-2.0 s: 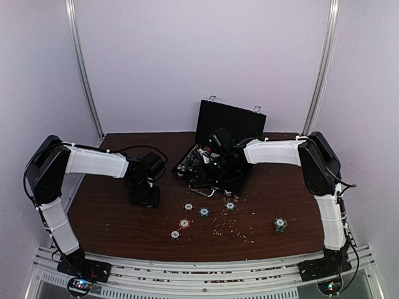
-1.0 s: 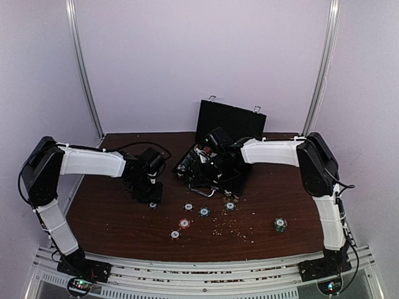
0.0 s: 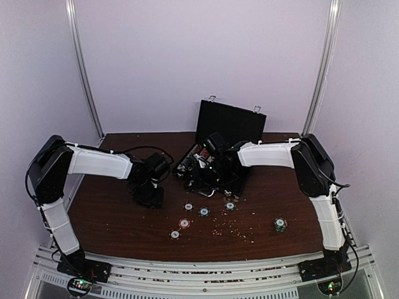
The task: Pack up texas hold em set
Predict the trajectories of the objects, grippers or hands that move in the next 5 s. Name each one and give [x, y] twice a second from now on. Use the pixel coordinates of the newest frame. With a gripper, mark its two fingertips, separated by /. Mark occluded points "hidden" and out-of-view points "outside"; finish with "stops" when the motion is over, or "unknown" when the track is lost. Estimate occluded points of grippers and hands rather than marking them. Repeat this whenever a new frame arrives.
purple poker chip: [153, 205] [157, 204] [159, 203] hidden hidden hidden hidden hidden hidden hidden [173, 214]
robot's left gripper: [149, 205]/[159, 206] [150, 204]/[159, 205] [158, 202]/[167, 203] [152, 202]/[165, 204] [156, 202]/[164, 203] [157, 202]/[165, 203] [163, 200]/[170, 201] [163, 200]/[173, 202] [168, 206]/[178, 209] [163, 213]/[176, 217] [157, 202]/[170, 201]
robot's right gripper: [185, 188]/[191, 190] [185, 189]/[191, 190] [179, 189]/[185, 191] [175, 192]/[181, 194] [174, 195]/[180, 196] [172, 197]/[178, 199] [168, 194]/[174, 197] [169, 195]/[174, 197] [170, 202]/[175, 204] [182, 220]/[188, 221] [180, 199]/[187, 198]

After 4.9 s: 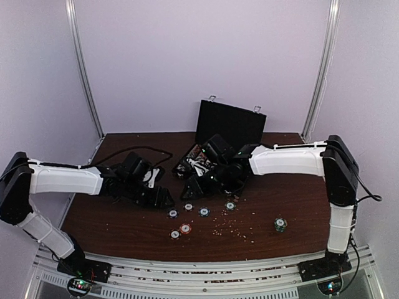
black and white poker chip: [175, 235] [175, 235] [175, 235] [175, 235] [170, 249] [166, 254] [164, 256] [162, 258] stops
robot's left gripper: [161, 204]/[174, 204] [146, 195]/[158, 196] [144, 210]/[154, 211] [146, 217]/[156, 216] [151, 230]/[160, 228] [156, 244]/[162, 242] [153, 253]/[159, 251] [151, 256]/[157, 253] [151, 258]/[157, 256] stops
robot's right gripper: [181, 200]/[188, 199] [167, 226]/[173, 223] [170, 233]/[175, 230] [169, 230]/[174, 227] [170, 246]/[175, 244] [167, 254]/[172, 252] [160, 249]/[165, 247] [160, 254]/[164, 253] [164, 252]/[170, 252] [160, 250]/[166, 254] [161, 258]/[166, 263]

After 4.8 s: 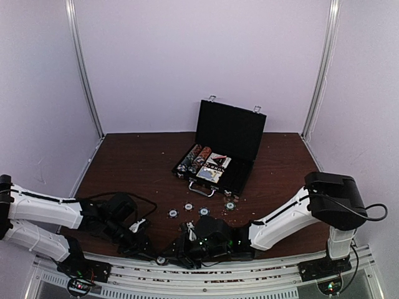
robot's left gripper: [151, 259]/[157, 257] [152, 259]/[157, 257] [153, 259]/[158, 257] [155, 259]/[158, 258] [155, 260]/[158, 259] [156, 257]/[159, 256] [144, 236]/[157, 232] [144, 232]/[158, 227] [146, 230]/[160, 226] [147, 229]/[161, 225] [150, 225]/[164, 221]
robot's right gripper: [160, 255]/[165, 260] [164, 262]/[169, 266] [167, 262]/[171, 265] [163, 260]/[167, 264] [162, 261]/[164, 263] [167, 251]/[167, 251] [189, 195]/[189, 195] [195, 168]/[195, 168] [201, 166]/[201, 166] [200, 165]/[201, 165] [200, 164]/[202, 162]

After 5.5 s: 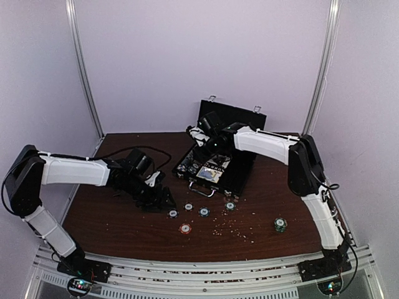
purple poker chip: [173, 214] [174, 217] [177, 223] [180, 247] [183, 263] [183, 265] [183, 265] [183, 265] [183, 265] [181, 242] hidden
robot's left gripper: [162, 209]/[175, 206] [169, 205]/[179, 204] [177, 216]/[184, 216] [181, 236]/[187, 236] [180, 256]/[186, 257] [176, 255]/[182, 256] [169, 256]/[176, 256] [167, 255]/[174, 256] [167, 256]/[174, 256] [161, 249]/[168, 249] [154, 238]/[162, 237]
robot's right gripper: [196, 157]/[202, 153] [196, 168]/[203, 166] [191, 190]/[198, 189] [194, 204]/[201, 204] [194, 236]/[202, 239] [183, 254]/[191, 259] [180, 255]/[187, 254] [181, 263]/[185, 260] [180, 265]/[181, 264] [183, 238]/[183, 238] [189, 166]/[189, 166]

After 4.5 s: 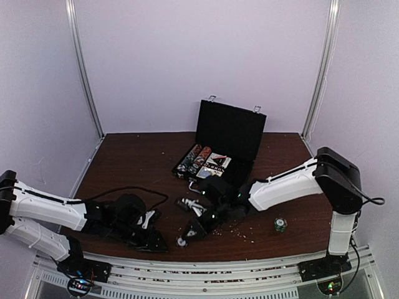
robot's left gripper: [161, 249]/[168, 249] [154, 238]/[162, 237] [156, 238]/[164, 236] [159, 237]/[167, 236] [161, 235]/[169, 234] [161, 235]/[169, 234] [161, 235]/[170, 233] [174, 219]/[183, 217] [190, 223]/[197, 224] [192, 236]/[198, 237] [194, 226]/[201, 227]
robot's right gripper: [183, 238]/[183, 238] [189, 166]/[189, 166] [198, 167]/[198, 167] [198, 162]/[198, 162] [200, 157]/[200, 157] [197, 159]/[197, 159] [196, 157]/[201, 154] [203, 149]/[210, 147] [212, 188]/[218, 188] [213, 203]/[219, 203] [202, 214]/[208, 216]

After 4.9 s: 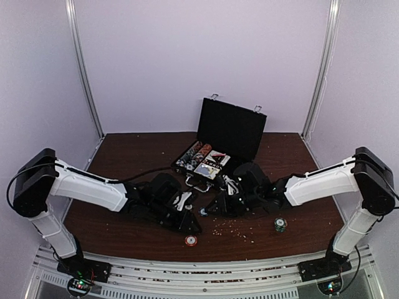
red poker chip: [191, 240] [191, 240] [192, 244] [195, 256] [195, 257] [195, 257] [196, 258] [197, 259] [198, 260] [202, 248] [206, 221]
robot's left gripper: [194, 230]/[201, 231] [191, 227]/[198, 227] [194, 238]/[200, 240] [193, 250]/[199, 251] [192, 252]/[198, 253] [195, 248]/[201, 249] [192, 251]/[198, 252] [191, 255]/[197, 256] [192, 259]/[198, 260] [195, 261]/[200, 262] [169, 225]/[180, 224]
robot's right gripper: [205, 211]/[211, 213] [201, 222]/[207, 223] [201, 243]/[207, 246] [199, 256]/[205, 260] [201, 262]/[206, 266] [201, 261]/[206, 266] [195, 260]/[200, 265] [195, 260]/[200, 265] [198, 261]/[200, 264] [200, 251]/[200, 252] [209, 214]/[209, 214]

